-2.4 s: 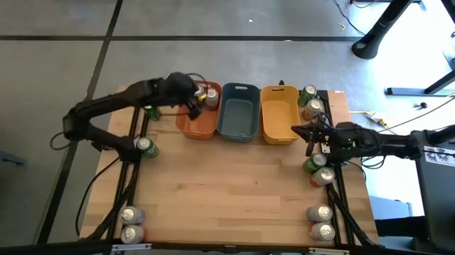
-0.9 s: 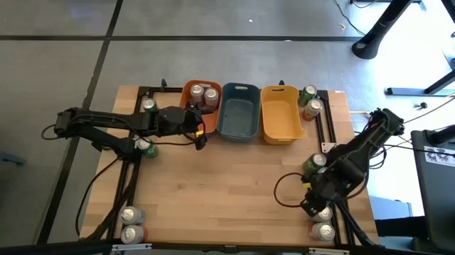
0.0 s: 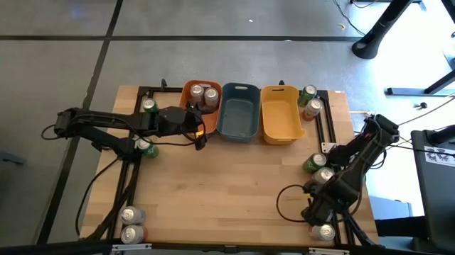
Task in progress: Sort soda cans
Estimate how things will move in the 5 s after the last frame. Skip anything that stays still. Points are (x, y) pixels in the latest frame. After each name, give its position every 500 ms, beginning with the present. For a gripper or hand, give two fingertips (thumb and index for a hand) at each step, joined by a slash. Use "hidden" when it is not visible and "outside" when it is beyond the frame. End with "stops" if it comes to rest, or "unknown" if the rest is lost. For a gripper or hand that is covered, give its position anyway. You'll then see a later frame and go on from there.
silver soda can: hidden (319, 213) (319, 213) (319, 212) (293, 200) (260, 169) (235, 143) (223, 132) (221, 126) (217, 121) (213, 115)
robot's left gripper: (214, 113)/(219, 131) (213, 114)/(218, 132) (213, 114)/(218, 133) (213, 114)/(218, 133) (213, 114)/(218, 133) (208, 119)/(212, 136) (206, 116)/(212, 133) (208, 116)/(215, 132) (196, 113)/(205, 128) (184, 104)/(194, 119) (186, 106)/(196, 121)
robot's right gripper: (315, 218)/(331, 205) (317, 218)/(334, 206) (313, 219)/(330, 210) (313, 218)/(328, 209) (297, 210)/(306, 201) (263, 173)/(270, 162) (236, 144)/(239, 130) (225, 134)/(227, 119) (215, 119)/(219, 105) (208, 109)/(213, 97) (209, 115)/(214, 104)

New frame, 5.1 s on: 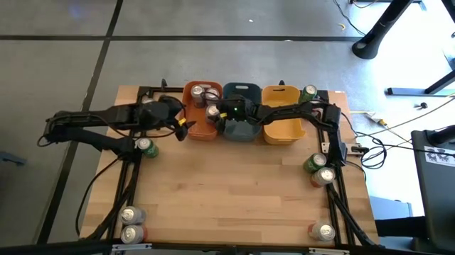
robot's left gripper: (186, 106)/(196, 121) (187, 107)/(196, 122) (185, 108)/(195, 123) (191, 133)/(195, 150) (176, 159)/(180, 177) (146, 183)/(149, 203) (132, 198)/(133, 219) (127, 201)/(125, 222) (126, 202)/(124, 223) (128, 202)/(126, 223) (130, 201)/(129, 221)
robot's right gripper: (209, 115)/(214, 104) (209, 113)/(216, 100) (208, 112)/(216, 99) (210, 133)/(213, 115) (213, 144)/(213, 126) (219, 158)/(221, 141) (213, 154)/(217, 137) (217, 165)/(222, 149) stops

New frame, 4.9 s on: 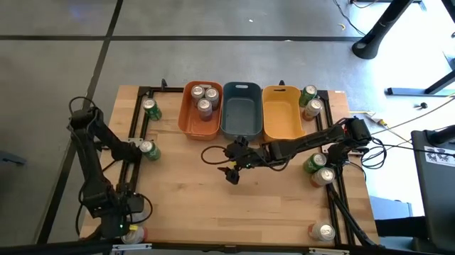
silver soda can: (134, 215) (137, 212) (151, 195) hidden (192, 113) (195, 105) (197, 108) (194, 111) (197, 118) (200, 119) (201, 118)
hand on the left: outside outside outside outside outside (43, 91)/(41, 97) (80, 76)/(78, 82) (157, 39)/(152, 46) (205, 13)/(202, 17) (237, 12)/(231, 16) (270, 17)/(262, 21)
hand on the right: outside outside outside (23, 12)/(33, 16) (79, 31)/(87, 33) (110, 37)/(117, 36) (117, 26)/(122, 28) outside outside outside outside
robot's left gripper: (130, 202)/(128, 222) (134, 200)/(133, 215) (148, 187)/(150, 202) (170, 166)/(172, 179) (181, 121)/(188, 133) (180, 101)/(189, 110) (185, 106)/(192, 117) (179, 107)/(186, 118) (184, 115)/(189, 127) (190, 116)/(194, 129) (194, 112)/(198, 125)
robot's right gripper: (218, 168)/(223, 152) (219, 168)/(224, 152) (230, 168)/(232, 150) (237, 169)/(239, 151) (246, 160)/(247, 142) (248, 156)/(251, 139) (248, 160)/(252, 143) (242, 159)/(247, 143) (221, 127)/(228, 114) (213, 113)/(213, 113) (211, 118)/(211, 118)

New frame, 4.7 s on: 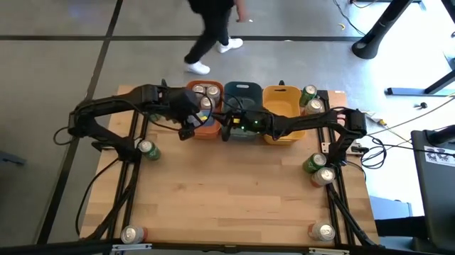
silver soda can: (202, 118) (201, 118) (200, 118) (197, 111) (197, 110) (196, 113) stops
hand on the left: (247, 18)/(239, 21) (285, 16)/(278, 20) (323, 14)/(317, 19) outside outside outside outside outside outside outside outside
robot's left gripper: (192, 114)/(195, 127) (196, 111)/(200, 123) (200, 108)/(204, 121) (194, 103)/(201, 113) (192, 105)/(200, 113) (191, 109)/(199, 117) (191, 107)/(201, 117) (191, 100)/(201, 112) (199, 117)/(205, 132) (203, 123)/(208, 139) (203, 123)/(208, 139)
robot's right gripper: (212, 115)/(212, 114) (210, 121)/(210, 121) (210, 121)/(210, 121) (230, 123)/(230, 123) (244, 141)/(244, 140) (245, 143)/(245, 143) (244, 147)/(244, 147) (243, 154)/(243, 153) (240, 157)/(240, 156) (278, 182)/(286, 166) (298, 197)/(308, 181)

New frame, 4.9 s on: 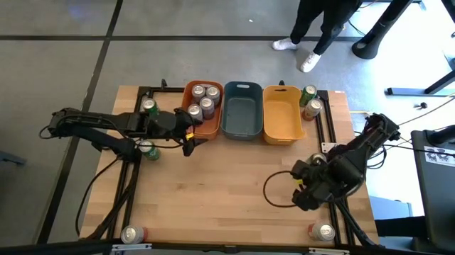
beige and red soda can: hidden hidden (322, 177) (322, 177) (322, 177) (316, 184) (299, 185) (268, 160) (250, 122) (250, 98) (252, 96)
hand on the left: outside outside (280, 1)/(275, 4) (291, 6)/(286, 10) (300, 8)/(296, 11) (292, 9)/(288, 12) (274, 20)/(269, 23) (262, 22)/(258, 25) (270, 26)/(266, 30) (279, 32)/(275, 36) outside
robot's right gripper: (294, 195)/(304, 179) (312, 197)/(327, 186) (316, 192)/(331, 181) (321, 179)/(337, 171) (316, 182)/(331, 175) (316, 183)/(328, 176) (299, 192)/(307, 183) (269, 167)/(275, 156) (252, 123)/(259, 112) (251, 98)/(259, 90) (251, 100)/(259, 93)

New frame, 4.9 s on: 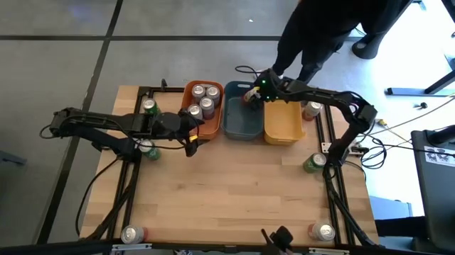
hand on the left: outside (272, 23)/(268, 26) (269, 21)/(266, 24) (294, 23)/(290, 27) (318, 25)/(314, 29) (309, 40)/(305, 44) (314, 61)/(310, 65) (310, 60)/(305, 63) (317, 60)/(312, 63) (341, 63)/(336, 66) (361, 65)/(355, 69)
robot's right gripper: (251, 99)/(259, 93) (251, 100)/(260, 93) (249, 95)/(259, 88) (250, 101)/(259, 94) (247, 102)/(259, 93) (256, 98)/(267, 89) (293, 99)/(309, 90) (307, 102)/(323, 94) (307, 104)/(322, 96) (307, 107)/(322, 98) (307, 110)/(321, 101)

